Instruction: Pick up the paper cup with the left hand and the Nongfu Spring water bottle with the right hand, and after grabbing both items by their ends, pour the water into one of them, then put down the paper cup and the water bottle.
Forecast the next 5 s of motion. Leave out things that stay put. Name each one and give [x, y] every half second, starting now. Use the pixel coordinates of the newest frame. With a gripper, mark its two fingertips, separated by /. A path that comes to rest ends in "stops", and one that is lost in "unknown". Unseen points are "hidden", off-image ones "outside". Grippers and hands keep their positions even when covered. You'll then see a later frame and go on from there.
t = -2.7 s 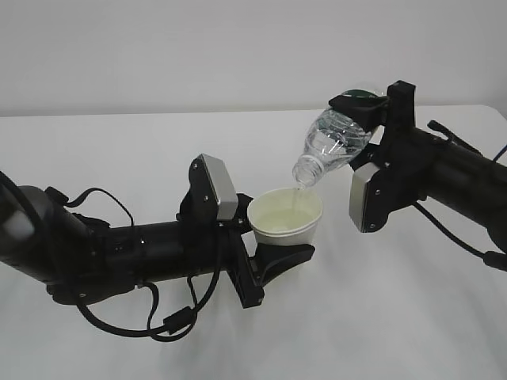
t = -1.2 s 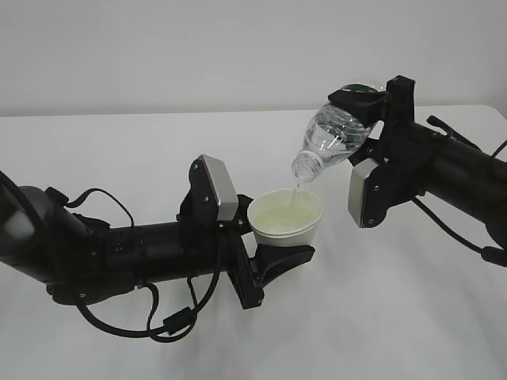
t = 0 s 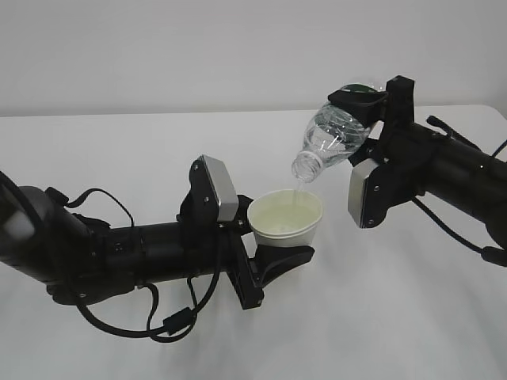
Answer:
clear plastic water bottle: [341, 128] [340, 128] [338, 128] [337, 125] [345, 119] [354, 112] [364, 109] [378, 106] [392, 100] [412, 94] [427, 94]
robot's right gripper: [333, 128]/[334, 97] [332, 127]/[334, 97] [325, 129]/[328, 97] [325, 128]/[331, 95] [329, 124]/[340, 90] [335, 119]/[352, 86] [340, 118]/[362, 88] [353, 115]/[378, 88] [367, 111]/[398, 91] [386, 105]/[420, 93] [398, 107]/[433, 100]

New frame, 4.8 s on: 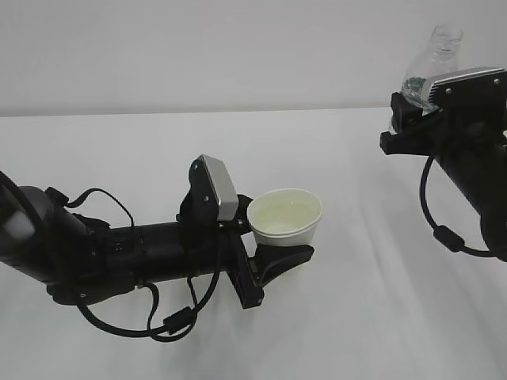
white paper cup: [284, 229] [284, 227] [277, 215] [266, 196] [250, 183] [234, 169] [197, 157] [158, 147] [129, 144] [109, 147] [97, 154]
clear plastic water bottle: [428, 89] [424, 105] [426, 114] [426, 116] [427, 116] [427, 116] [427, 116] [427, 116] [427, 116] [425, 118] [422, 123]
robot's left gripper: [294, 221]/[311, 251] [294, 220]/[311, 250] [289, 211]/[307, 238] [271, 190]/[293, 212] [252, 175]/[276, 192] [234, 165]/[258, 180] [199, 154]/[223, 166] [158, 145]/[183, 154] [126, 143]/[151, 151] [106, 141]/[131, 147] [88, 142]/[114, 146]
robot's right gripper: [398, 102]/[433, 94] [395, 121]/[428, 114] [397, 128]/[430, 121] [397, 128]/[431, 122] [398, 128]/[431, 122] [398, 128]/[432, 122] [398, 128]/[432, 122] [399, 128]/[432, 122] [399, 128]/[432, 122] [399, 128]/[432, 122] [394, 140]/[427, 134]

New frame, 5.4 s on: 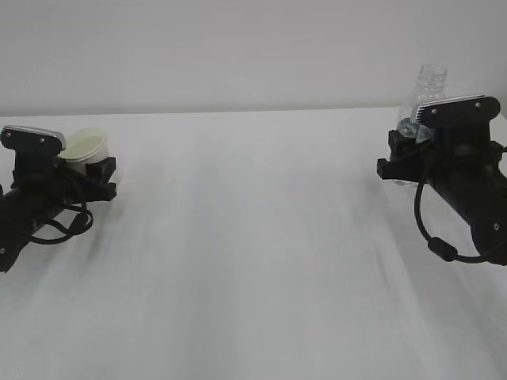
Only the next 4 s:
white paper cup: [88, 158] [89, 164] [90, 166] [91, 167] stops
clear plastic water bottle: [419, 127] [414, 137] [412, 139] [412, 139] [412, 139] [412, 139] [412, 139] [414, 139] [417, 135]
robot's left gripper: [90, 158]/[116, 162] [91, 164]/[116, 168] [92, 167]/[117, 171] [93, 168]/[121, 172] [92, 174]/[127, 180] [82, 174]/[119, 180] [73, 188]/[110, 195] [103, 186]/[135, 200] [108, 188]/[139, 201]
robot's right gripper: [394, 141]/[426, 135] [389, 151]/[420, 145] [387, 152]/[419, 146] [388, 152]/[419, 146] [388, 152]/[419, 146] [388, 152]/[419, 146] [388, 152]/[419, 146] [391, 151]/[422, 147] [393, 148]/[424, 144]

